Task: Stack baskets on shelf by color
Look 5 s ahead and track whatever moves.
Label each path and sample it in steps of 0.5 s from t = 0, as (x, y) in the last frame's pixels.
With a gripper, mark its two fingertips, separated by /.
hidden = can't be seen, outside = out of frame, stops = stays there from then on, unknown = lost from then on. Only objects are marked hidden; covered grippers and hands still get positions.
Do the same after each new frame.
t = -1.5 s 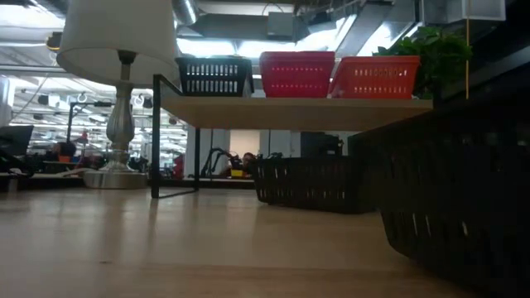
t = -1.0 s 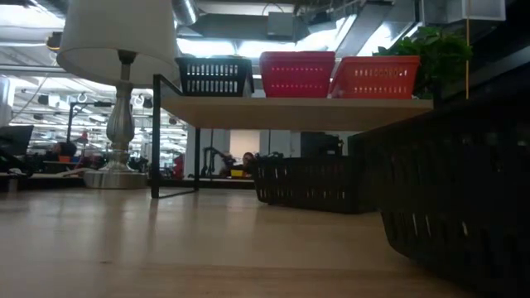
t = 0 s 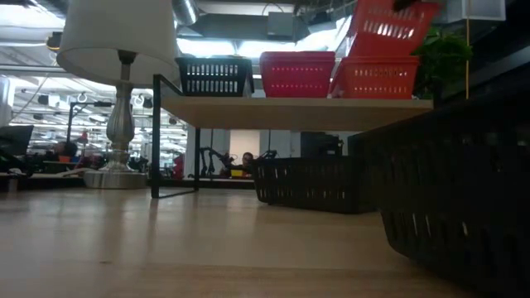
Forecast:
orange plastic basket: (389, 31) (384, 42) (379, 53) (378, 68) (378, 72) (378, 72) (378, 72) hidden hidden (378, 72) (378, 72)
black plastic basket: (315, 185) (315, 185) (315, 185) (315, 185) (315, 185) (315, 185) (315, 185) (314, 185) (314, 185) (316, 184) (252, 183)
robot's right gripper: (390, 18)/(390, 18) (374, 35)/(374, 35) (377, 48)/(376, 48) (379, 47)/(376, 47) outside (421, 2)/(407, 33) (302, 57)/(307, 69) (322, 148)/(331, 145) (266, 143)/(277, 146) outside (411, 132)/(418, 132)

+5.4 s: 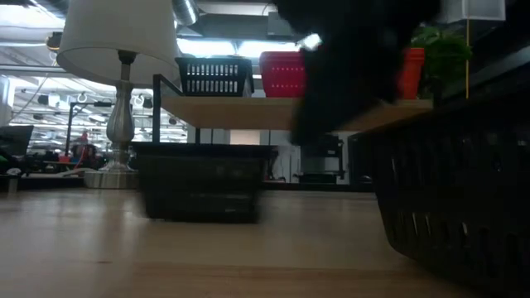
black plastic basket: (202, 182) (186, 182) (170, 181) (161, 181) hidden hidden hidden (214, 43) (215, 60) (215, 72) (215, 74)
black plastic basket: (472, 195) (472, 195) (472, 195) (472, 195) (472, 195) (472, 195) (472, 195) (472, 195) (472, 195) (472, 195) (467, 176)
robot's left gripper: outside (137, 1)/outside (153, 116)/(133, 106) (161, 167)/(145, 167) (128, 116)/(128, 116) outside (202, 22)/(202, 22) (212, 41)/(212, 41) (217, 55)/(216, 54) (219, 43)/(218, 35) outside
robot's right gripper: (287, 148)/(297, 150) (385, 51)/(386, 56) outside outside outside outside outside outside outside outside outside

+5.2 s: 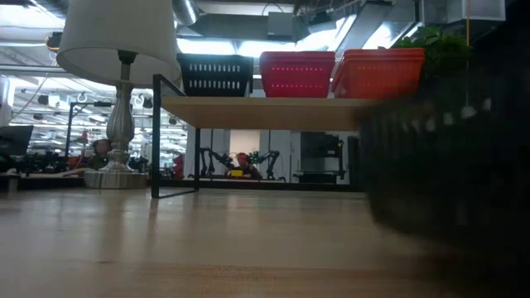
black plastic basket: (464, 164) (296, 165) (156, 167) (130, 172) (103, 177) (93, 179) (93, 179) (207, 182) (262, 182) (192, 182) (188, 182)
robot's left gripper: outside outside outside outside outside outside outside (108, 139)/(95, 148) (96, 63)/(80, 55) outside (120, 16)/outside
robot's right gripper: outside (334, 139)/(340, 150) (354, 117)/(358, 130) (309, 139)/(323, 195) (113, 71)/(136, 98) (502, 58)/(491, 83) outside outside (463, 106)/(465, 116) (279, 164)/(291, 167) (416, 124)/(417, 128)

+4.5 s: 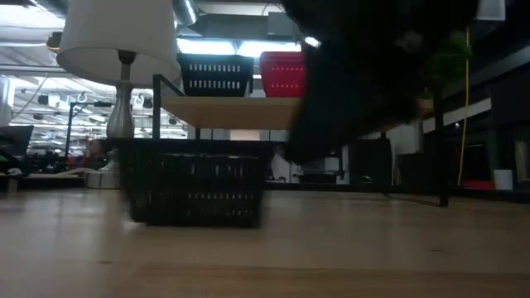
black plastic basket: (192, 182) (188, 182) (184, 182) (181, 182) (216, 30) (219, 8) (213, 19) (207, 29) (210, 40) (212, 52) (214, 60)
robot's left gripper: outside (120, 16)/outside (177, 117)/(158, 111) (188, 178)/(174, 183) outside outside outside (212, 35)/(212, 35) (214, 48)/(213, 48) (220, 49)/(220, 44) (223, 25)/(224, 21)
robot's right gripper: (279, 164)/(291, 167) (416, 124)/(417, 128) outside outside outside outside outside outside outside outside outside

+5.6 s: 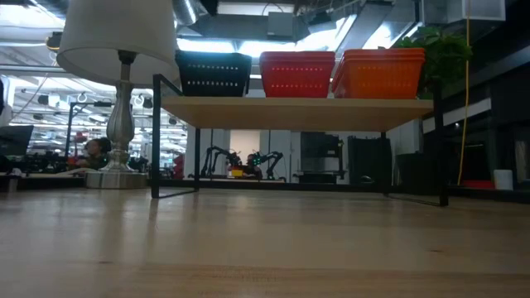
robot's left gripper: (219, 17)/(219, 12) (180, 3)/outside (186, 62)/(185, 63) (184, 56)/(184, 55) (139, 15)/(134, 11) (115, 13)/(109, 5) (118, 47)/(112, 41) (103, 65)/(97, 61) (102, 60)/(96, 56) (124, 70)/(120, 67) (124, 71)/(120, 67)
robot's right gripper: outside (487, 47)/(488, 50) (455, 71)/(457, 70) (477, 64)/(477, 65) outside outside outside outside outside/(516, 36) outside outside

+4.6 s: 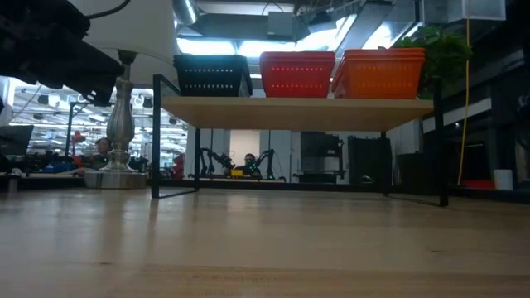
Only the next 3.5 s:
robot's right gripper: outside outside outside (521, 55)/(497, 61) (512, 30)/(488, 36) (466, 51)/(451, 57) stops

